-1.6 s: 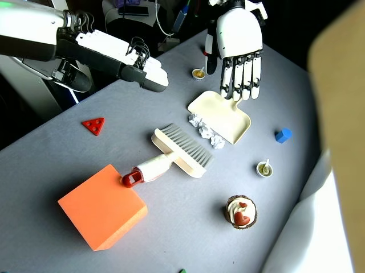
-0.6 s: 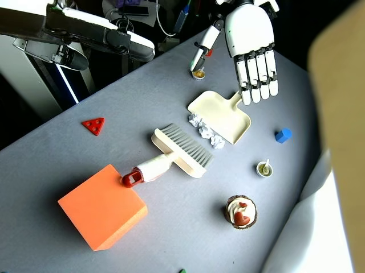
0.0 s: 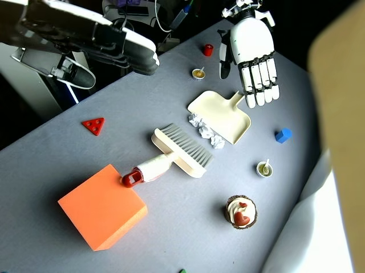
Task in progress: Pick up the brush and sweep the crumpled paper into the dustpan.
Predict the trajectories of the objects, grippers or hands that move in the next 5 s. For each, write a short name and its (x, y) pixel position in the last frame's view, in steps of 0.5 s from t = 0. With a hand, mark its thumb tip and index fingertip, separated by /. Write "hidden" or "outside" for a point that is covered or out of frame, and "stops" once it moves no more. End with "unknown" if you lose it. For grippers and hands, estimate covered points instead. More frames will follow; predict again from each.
cream dustpan: (220, 115) (220, 115) (220, 115) (220, 115) (221, 116) (217, 113) (217, 113) (222, 116) (222, 116) (224, 120) (226, 123)
left robot hand: (91, 83)/(152, 69) (98, 83)/(155, 75) (100, 86)/(152, 90) (88, 104)/(131, 137) (87, 93)/(137, 126) (89, 104)/(140, 137) (90, 109)/(143, 134) (87, 125)/(143, 132) (99, 127)/(157, 115) (107, 133)/(159, 122) (114, 138)/(161, 129)
right robot hand: (224, 77)/(252, 106) (219, 82)/(249, 106) (215, 87)/(247, 107) (213, 92)/(246, 111) (217, 95)/(243, 109) (226, 95)/(238, 102) (230, 96)/(240, 103) (238, 97)/(248, 104) (238, 97)/(248, 104) (241, 101)/(250, 108) (244, 105)/(253, 113)

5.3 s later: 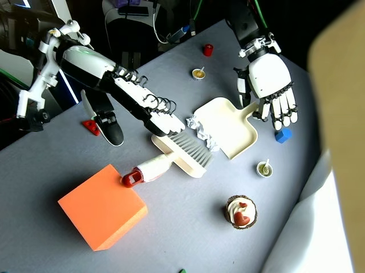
cream brush with red handle tip: (173, 155) (173, 155) (173, 155) (173, 155) (173, 155) (173, 155) (173, 155) (173, 155) (167, 153) (165, 150) (162, 140)
orange foam block: (103, 208) (103, 208) (103, 208) (103, 208) (103, 208) (103, 208) (103, 208) (103, 208) (97, 206) stops
left robot hand: (119, 142)/(163, 134) (116, 150)/(152, 153) (113, 159)/(142, 173) (119, 163)/(149, 178) (130, 163)/(163, 178) (133, 167)/(166, 185) (136, 171)/(170, 193) (137, 173)/(172, 196) (142, 182)/(139, 182) (134, 181)/(121, 167) (131, 173)/(115, 153)
right robot hand: (245, 107)/(255, 115) (246, 106)/(256, 114) (246, 104)/(257, 113) (244, 102)/(253, 111) stops

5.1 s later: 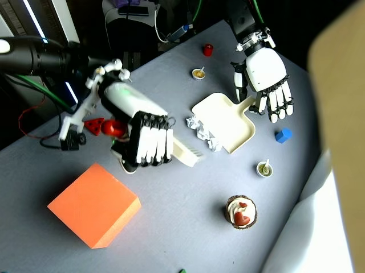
cream brush with red handle tip: (161, 138) (162, 136) (165, 130) (173, 117) (168, 130) (163, 142) (167, 135) (173, 134) (187, 139) (199, 137) (211, 126)
left robot hand: (131, 171)/(114, 150) (137, 166)/(123, 149) (144, 159)/(132, 142) (154, 148)/(136, 123) (148, 166)/(130, 145) (141, 180)/(124, 158) (150, 173)/(129, 150) (162, 174)/(143, 154) (176, 180)/(157, 157) (193, 177)/(180, 156) (209, 166)/(201, 149)

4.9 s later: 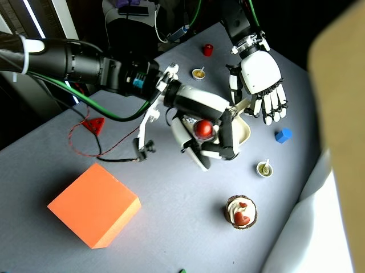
cream brush with red handle tip: (209, 128) (218, 119) (217, 123) (204, 120) (204, 115) (211, 105) (217, 109) (212, 114) (193, 117) (165, 125) (164, 127)
left robot hand: (206, 168)/(198, 152) (220, 155)/(211, 135) (220, 163)/(213, 145) (225, 152)/(218, 129) (227, 138)/(217, 118) (232, 126)/(223, 109) (234, 132)/(223, 114) (224, 143)/(214, 120) (192, 160)/(181, 141) (166, 163)/(150, 152) (157, 151)/(169, 148)
right robot hand: (237, 104)/(246, 111) (237, 104)/(246, 111) (237, 104)/(246, 111) (237, 104)/(246, 111) (237, 104)/(246, 111) (237, 103)/(247, 111) (238, 103)/(248, 111) (238, 103)/(248, 111) (238, 103)/(248, 111) (240, 103)/(251, 111) (241, 102)/(255, 114)

